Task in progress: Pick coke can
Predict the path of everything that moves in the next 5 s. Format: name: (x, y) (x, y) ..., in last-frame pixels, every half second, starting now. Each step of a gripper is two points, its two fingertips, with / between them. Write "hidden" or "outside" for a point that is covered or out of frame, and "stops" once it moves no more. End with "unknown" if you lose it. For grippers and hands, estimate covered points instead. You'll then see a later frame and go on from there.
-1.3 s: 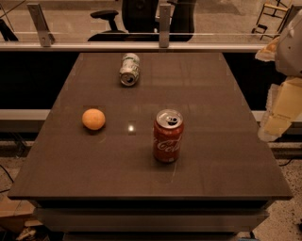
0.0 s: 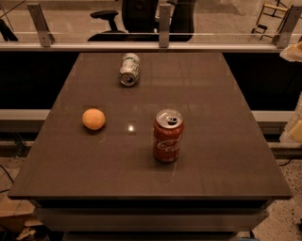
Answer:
robot gripper: (281, 55)/(282, 140) (282, 64)/(287, 153) (285, 74)/(293, 165) (276, 83)/(283, 175) (265, 88)/(267, 177) (252, 90)/(248, 174) (238, 92)/(232, 174) (224, 94)/(220, 175) (215, 92)/(210, 171) (208, 90)/(201, 165) (198, 90)/(193, 162)

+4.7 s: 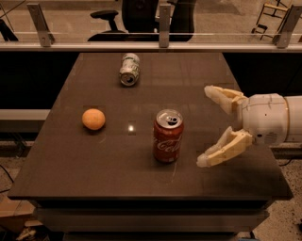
red coke can: (168, 136) (168, 136) (168, 136) (168, 136) (168, 136) (167, 137) (165, 139) (166, 137) (172, 132) (182, 123) (190, 114)
robot gripper: (205, 90)/(198, 163) (195, 91)/(190, 161) (186, 93)/(184, 164) (177, 95)/(179, 167) (168, 98)/(174, 171) (158, 109)/(160, 155) (153, 115)/(153, 145) (154, 114)/(154, 142) (160, 109)/(159, 137) (171, 99)/(169, 127) (178, 89)/(176, 118)

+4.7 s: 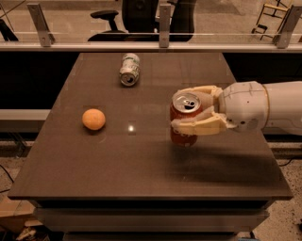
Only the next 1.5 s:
red coke can: (185, 120) (192, 111) (199, 103) (203, 97)
robot gripper: (175, 96)/(172, 124) (180, 85)/(178, 115) (186, 75)/(184, 106) (190, 69)/(188, 100)

